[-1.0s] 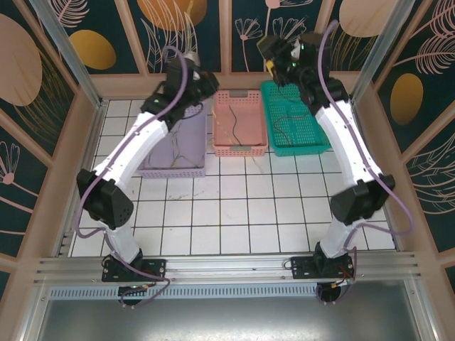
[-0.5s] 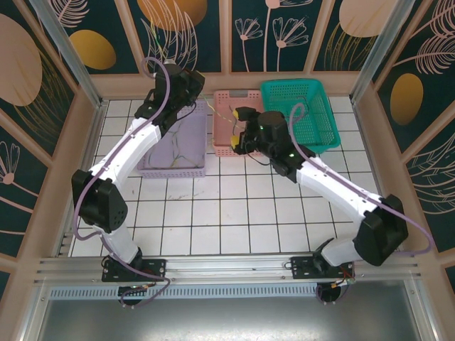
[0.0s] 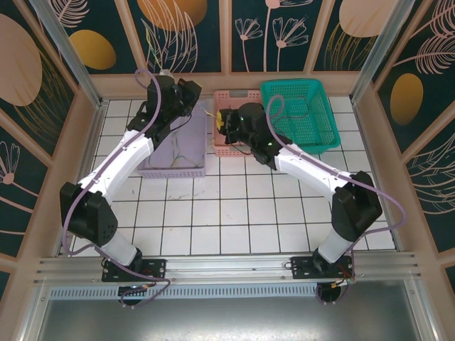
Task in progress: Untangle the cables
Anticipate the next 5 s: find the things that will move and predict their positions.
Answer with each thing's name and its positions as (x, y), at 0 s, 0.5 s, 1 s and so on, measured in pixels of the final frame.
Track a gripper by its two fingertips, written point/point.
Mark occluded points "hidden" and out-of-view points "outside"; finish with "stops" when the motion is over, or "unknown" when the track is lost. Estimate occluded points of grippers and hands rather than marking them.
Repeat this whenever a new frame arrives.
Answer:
yellow-green wire: (181, 90) (178, 104) (176, 119) (174, 132) stops
robot's left gripper: (198, 87)/(198, 86) (196, 135)/(197, 134) (174, 151)/(175, 150) (148, 135)/(149, 135) (143, 139)/(144, 138) (154, 161)/(155, 161) (153, 151)/(167, 150) (145, 142)/(163, 140) (148, 127)/(166, 123) (133, 129)/(148, 121) (127, 163)/(149, 147)
robot's right gripper: (219, 114)/(219, 118) (199, 125)/(200, 125) (183, 139)/(191, 142) (192, 104)/(203, 109) (208, 101)/(220, 106) (211, 112)/(222, 118) (212, 114)/(223, 120) (210, 112)/(222, 118) (224, 133)/(234, 138) (243, 143)/(253, 148) (273, 149)/(295, 159)

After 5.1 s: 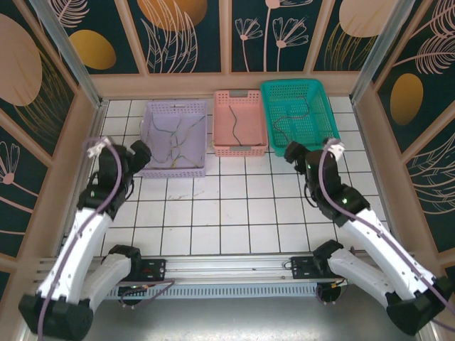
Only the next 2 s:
robot's left gripper: (119, 164)/(140, 147) (115, 176)/(141, 168) (120, 158)/(146, 153) (115, 159)/(140, 152) (115, 159)/(140, 152)
robot's right gripper: (295, 145)/(318, 159) (310, 169)/(336, 176) (311, 159)/(335, 166) (310, 154)/(334, 159) (308, 153)/(332, 156)

